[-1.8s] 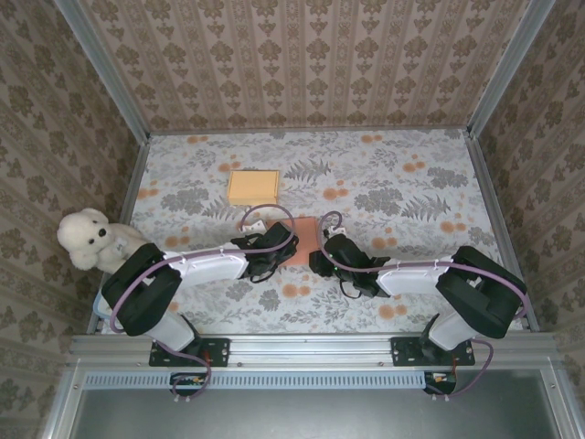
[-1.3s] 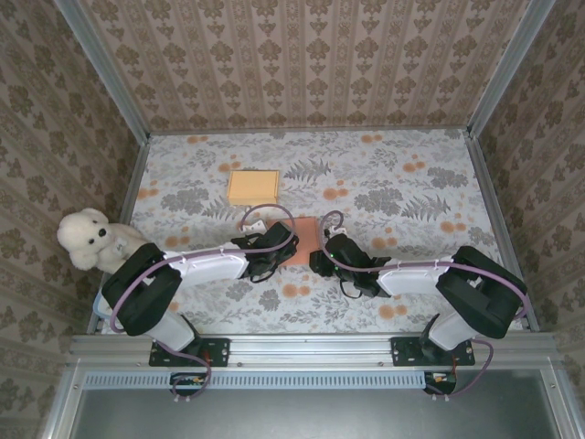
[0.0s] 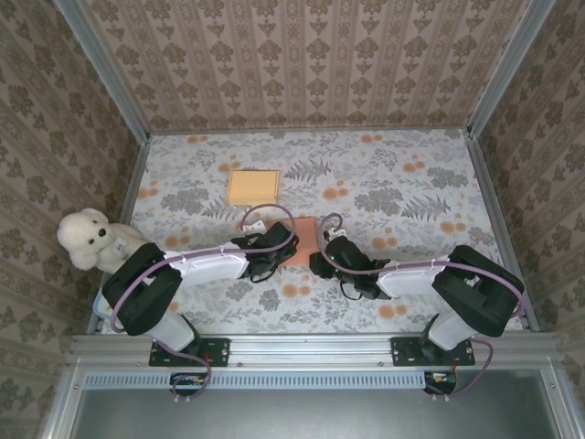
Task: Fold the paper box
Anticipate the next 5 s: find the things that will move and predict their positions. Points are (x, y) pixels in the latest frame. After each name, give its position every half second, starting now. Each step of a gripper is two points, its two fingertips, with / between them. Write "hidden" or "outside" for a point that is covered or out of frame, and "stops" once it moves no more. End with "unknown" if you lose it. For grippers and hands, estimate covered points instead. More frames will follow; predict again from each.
robot's left gripper: (265, 259)/(284, 247) (264, 258)/(283, 246) (264, 257)/(283, 245) (264, 257)/(282, 245) (264, 256)/(283, 245) (263, 260)/(284, 249) (258, 243)/(281, 234) (252, 209)/(270, 207) (284, 213)/(299, 215) (292, 217)/(307, 219) (311, 220)/(325, 219)
robot's right gripper: (312, 259)/(321, 258) (312, 257)/(321, 255) (309, 253)/(321, 251) (316, 256)/(325, 255) (304, 253)/(310, 252) (304, 246)/(309, 245) (321, 250)/(325, 250) (322, 263)/(322, 263) (320, 259)/(320, 259) (317, 254)/(317, 254) (316, 251)/(316, 251)

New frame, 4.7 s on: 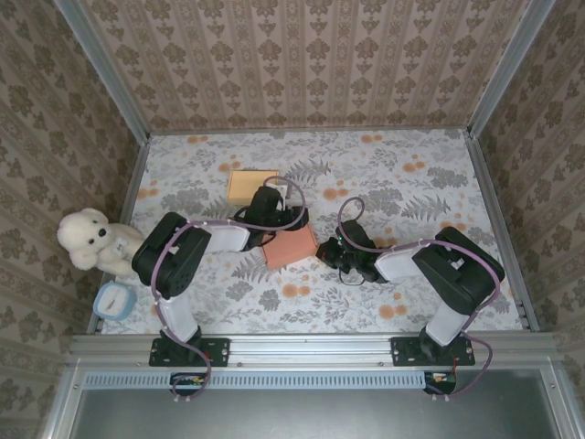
pink paper box: (287, 242) (283, 240) (273, 246) (274, 246) (280, 245) (294, 246) (301, 249) (304, 253) (307, 252) (305, 248) (305, 248)
robot's left gripper: (292, 216)/(306, 216) (312, 220)/(325, 218) (282, 214)/(298, 209) (246, 221)/(262, 214) (263, 224)/(278, 219) (267, 239)/(282, 234) (281, 250)/(296, 246) (280, 259)/(297, 255) (280, 253)/(297, 248) (276, 244)/(292, 237) (282, 218)/(299, 214)
robot's right gripper: (317, 254)/(317, 254) (316, 249)/(316, 249) (321, 245)/(321, 245) (310, 264)/(310, 264) (293, 242)/(294, 242) (317, 243)/(317, 243) (318, 273)/(318, 273) (313, 278)/(313, 278) (312, 277)/(313, 277) (313, 265)/(313, 266) (334, 252)/(335, 252)

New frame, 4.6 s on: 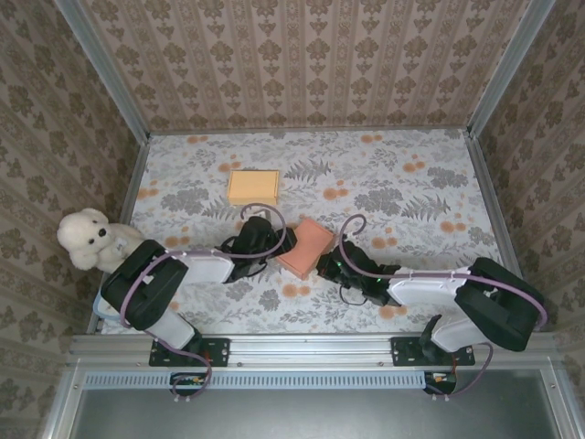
pink paper box: (305, 248) (305, 248) (304, 248) (304, 247) (304, 247) (305, 244) (305, 244) (307, 238) (311, 229) (321, 200) (328, 184)
robot's left gripper: (275, 242)/(291, 236) (286, 217)/(303, 214) (299, 221)/(316, 220) (303, 222)/(320, 221) (295, 219)/(311, 216) (280, 218)/(299, 214) (278, 261)/(296, 254) (285, 260)/(301, 252) (281, 240)/(297, 232) (293, 204)/(311, 198) (303, 180)/(319, 177)
robot's right gripper: (319, 263)/(319, 263) (335, 252)/(335, 252) (333, 250)/(333, 250) (332, 248)/(332, 248) (344, 247)/(344, 247) (344, 223)/(361, 226) (313, 213)/(333, 206) (310, 224)/(328, 216) (318, 221)/(331, 219) (331, 197)/(346, 197) (339, 189)/(353, 191)

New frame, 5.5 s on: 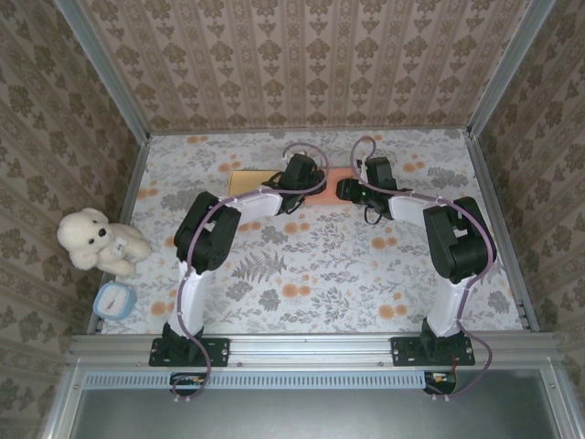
robot's left gripper: (303, 183)/(319, 179) (300, 183)/(317, 179) (294, 182)/(312, 178) (274, 183)/(298, 184) (223, 210)/(258, 215) (165, 244)/(197, 232) (164, 253)/(193, 237) stops
robot's right gripper: (339, 189)/(353, 191) (340, 184)/(356, 187) (344, 186)/(360, 189) (354, 187)/(371, 189) (366, 190)/(396, 190) (407, 206)/(443, 213) (394, 222)/(428, 224) (390, 206)/(424, 206) (388, 207)/(421, 205) (393, 199)/(425, 199) (393, 200)/(424, 200)

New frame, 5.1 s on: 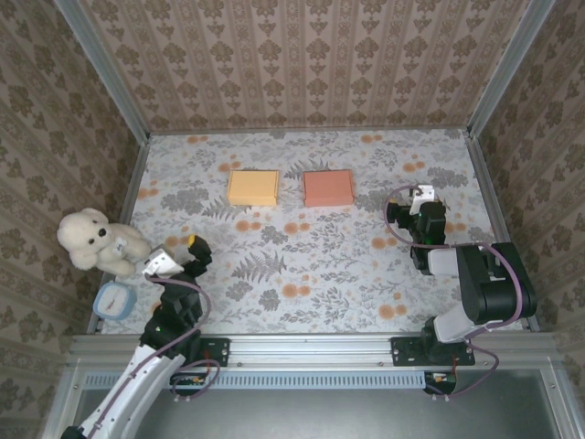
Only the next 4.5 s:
robot's left gripper: (163, 255)/(190, 237) (144, 259)/(172, 236) (143, 225)/(173, 208) (162, 215)/(195, 209) (173, 203)/(205, 201) (172, 210)/(204, 207) stops

